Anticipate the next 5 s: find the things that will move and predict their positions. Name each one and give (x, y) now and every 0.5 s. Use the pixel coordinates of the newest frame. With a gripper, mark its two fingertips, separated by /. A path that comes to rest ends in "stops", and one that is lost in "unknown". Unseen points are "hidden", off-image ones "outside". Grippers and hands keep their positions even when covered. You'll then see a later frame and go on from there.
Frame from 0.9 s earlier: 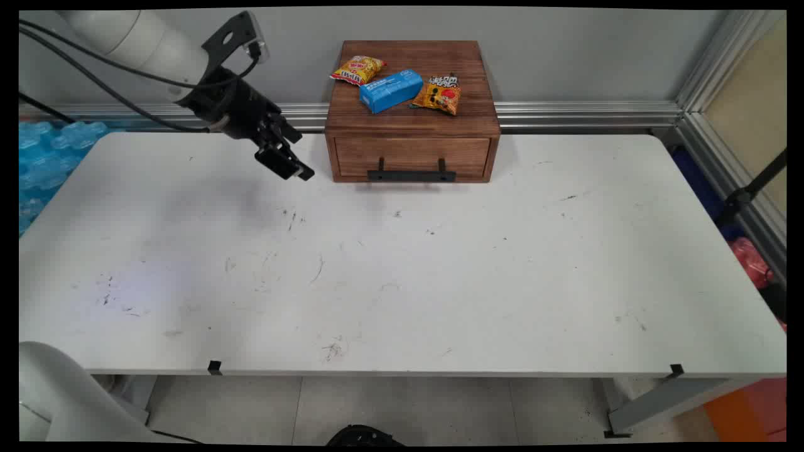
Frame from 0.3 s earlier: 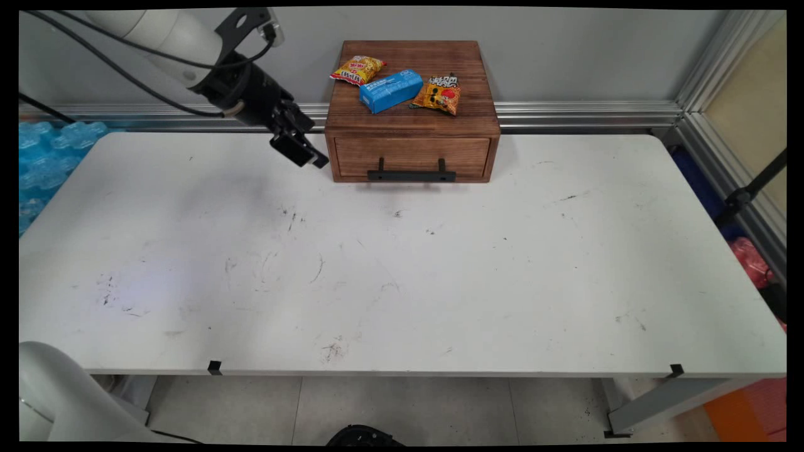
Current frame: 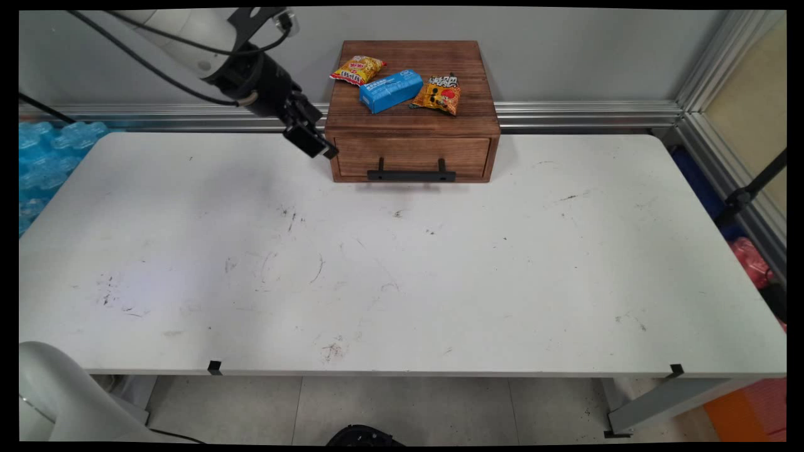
black robot gripper: (332, 153)/(317, 116) (346, 150)/(331, 111) (361, 166)/(347, 126) (376, 184)/(364, 141) (394, 186)/(382, 145) (408, 191)/(397, 152) (413, 200)/(402, 160) (414, 206)/(404, 166) (414, 210)/(404, 170) (414, 216)/(405, 175) (415, 226)/(406, 185)

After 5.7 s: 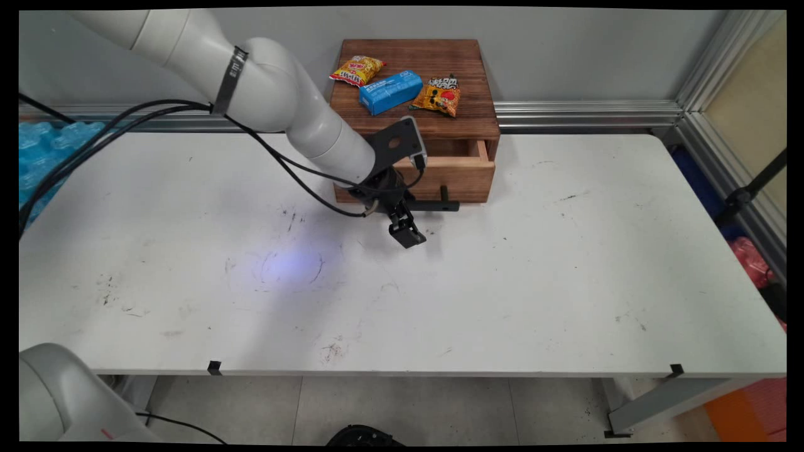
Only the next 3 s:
wooden drawer with black handle: (412, 148) (413, 159) (413, 169) (415, 178) (416, 186) (416, 194) (417, 204)
black robot gripper: (417, 241)/(408, 200) (412, 259)/(404, 215) (405, 276)/(399, 230) (402, 290)/(396, 243) (400, 303)/(394, 255) (400, 318)/(393, 267) (400, 337)/(393, 282)

